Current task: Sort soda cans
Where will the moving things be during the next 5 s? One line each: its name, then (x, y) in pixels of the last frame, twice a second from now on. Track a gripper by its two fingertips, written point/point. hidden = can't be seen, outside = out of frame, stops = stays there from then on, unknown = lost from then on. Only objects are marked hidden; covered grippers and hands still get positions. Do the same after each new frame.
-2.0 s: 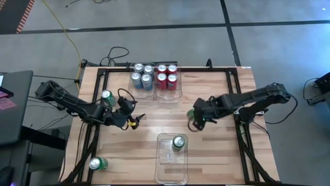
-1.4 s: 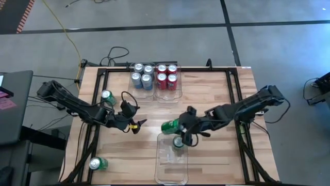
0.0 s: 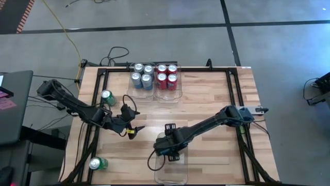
green soda can: (108, 98) (108, 98) (108, 98) (108, 98) (108, 98) hidden hidden hidden (142, 136) (152, 146) hidden
robot's left gripper: (141, 114)/(145, 126) (132, 109)/(136, 122) (114, 97)/(123, 106) (102, 90)/(113, 97) (103, 86)/(114, 93) (100, 93)/(111, 100) (102, 94)/(110, 99) (107, 93)/(114, 100) (128, 113)/(130, 123) (150, 141)/(146, 154) (165, 151)/(158, 163)
robot's right gripper: (169, 148)/(168, 135) (170, 149)/(168, 134) (166, 153)/(164, 137) (173, 118)/(179, 102) (183, 104)/(190, 92) (190, 106)/(196, 95) (191, 113)/(196, 101) (195, 111)/(201, 99) (195, 109)/(202, 98) (196, 109)/(202, 98) (197, 110)/(204, 99)

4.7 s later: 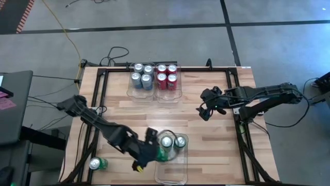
green soda can: (159, 153) hidden hidden hidden hidden (168, 157) stops
robot's left gripper: (158, 146)/(153, 159) (166, 152)/(159, 163) (165, 152)/(158, 162) (167, 153)/(160, 163) (165, 151)/(158, 162) (166, 148)/(159, 161) (152, 140)/(149, 154) (119, 155)/(125, 170) (111, 161)/(118, 175) (140, 148)/(146, 162) (125, 125)/(133, 136)
robot's right gripper: (196, 109)/(202, 98) (198, 112)/(204, 100) (198, 113)/(204, 101) (197, 113)/(204, 101) (197, 113)/(203, 101) (196, 117)/(202, 105) (195, 119)/(201, 107) (195, 124)/(200, 111) (192, 130)/(197, 117) (191, 145)/(192, 129) (194, 141)/(196, 126)

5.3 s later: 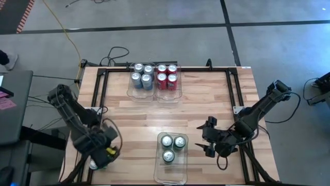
green soda can: (98, 163) (98, 163) (98, 163) (98, 163) hidden hidden (138, 159) (147, 158) (156, 156) (156, 155) (151, 152)
robot's left gripper: (109, 137)/(117, 147) (85, 156)/(95, 164) (91, 156)/(100, 165) (90, 158)/(99, 167) (93, 157)/(101, 165) (109, 153)/(116, 162) (129, 152)/(135, 162) (140, 149)/(145, 160) (151, 147)/(154, 159) (149, 146)/(152, 158) (144, 145)/(145, 157)
robot's right gripper: (195, 144)/(197, 128) (195, 145)/(198, 130) (196, 146)/(199, 131) (196, 145)/(199, 130) (196, 145)/(199, 130) (197, 144)/(200, 130) (201, 141)/(205, 126) stops

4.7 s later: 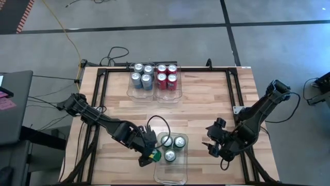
green soda can: (153, 154) (149, 151) hidden hidden hidden hidden hidden hidden (154, 119) (162, 114) (171, 111)
robot's left gripper: (148, 145)/(151, 156) (147, 144)/(148, 156) (140, 137)/(141, 149) (141, 128)/(144, 139) (152, 114)/(154, 125) (157, 110)/(158, 122) (153, 110)/(154, 123) (142, 109)/(148, 120) (145, 112)/(149, 120) (155, 110)/(156, 114) (166, 114)/(167, 118)
robot's right gripper: (202, 143)/(206, 129) (200, 140)/(204, 126) (199, 139)/(204, 125) (184, 147)/(185, 130) (182, 133)/(184, 117) (173, 124)/(174, 109) (170, 120)/(171, 106) (171, 121)/(171, 107) (176, 123)/(176, 109) (175, 117)/(174, 104) (174, 115)/(173, 101)

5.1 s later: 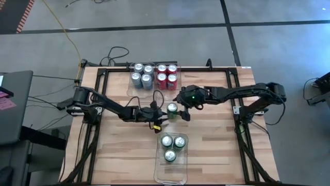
green soda can: (172, 111) (173, 111) (172, 110) (178, 110) (190, 112) (196, 124) (197, 132) (198, 134) (198, 134) (198, 136) (196, 145)
robot's left gripper: (168, 115)/(169, 119) (168, 115)/(169, 119) (166, 115)/(167, 119) (156, 108)/(157, 112) (153, 112)/(155, 116) (153, 115)/(155, 120) (155, 118)/(157, 122) (156, 118)/(157, 122) (156, 118)/(157, 122) (156, 119)/(157, 123) (156, 123)/(157, 128)
robot's right gripper: (172, 114)/(173, 101) (172, 113)/(173, 101) (170, 112)/(171, 102) (174, 112)/(175, 103) (187, 114)/(189, 104) (194, 129)/(195, 119) (195, 136)/(197, 127) (196, 140)/(198, 127) (196, 139)/(198, 126) (196, 139)/(196, 129) (201, 151)/(199, 139)

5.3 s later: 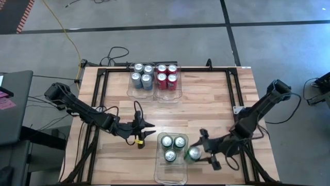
green soda can: (167, 143) (166, 143) (166, 142) (166, 142) (166, 142) (166, 142) (169, 139) (176, 133) (181, 126) (189, 118) (190, 117)
green soda can: (170, 156) (168, 156) (166, 156) (166, 156) (166, 156) (166, 156) (167, 152) (170, 144) (177, 137) (187, 130) (189, 129)
green soda can: (193, 155) (185, 156) (179, 156) (179, 156) (179, 156) (179, 156) (179, 154) (181, 149) (188, 142) (199, 132) (201, 131)
green soda can: (179, 143) (179, 142) (178, 142) (178, 142) (178, 142) (178, 142) (181, 141) (186, 138) (193, 130) (201, 121) (202, 119)
clear plastic bin: (172, 159) (171, 158) (171, 158) (171, 158) (171, 158) (171, 158) (172, 155) (174, 148) (181, 141) (192, 132) (194, 131)
robot's left gripper: (155, 126)/(156, 131) (153, 132)/(153, 136) (152, 132)/(153, 137) (147, 139)/(148, 143) (147, 149)/(148, 154) (154, 149)/(155, 154) (159, 144)/(159, 149) (163, 133)/(164, 137) (170, 130)/(171, 134) (179, 124)/(180, 127) (175, 124)/(176, 128)
robot's right gripper: (195, 160)/(192, 148) (183, 162)/(180, 151) (180, 163)/(176, 149) (188, 160)/(184, 144) (196, 160)/(196, 149) (189, 158)/(189, 157) (185, 157)/(185, 157) (185, 152)/(185, 152) (194, 143)/(194, 143) (204, 131)/(204, 131) (210, 141)/(210, 141)

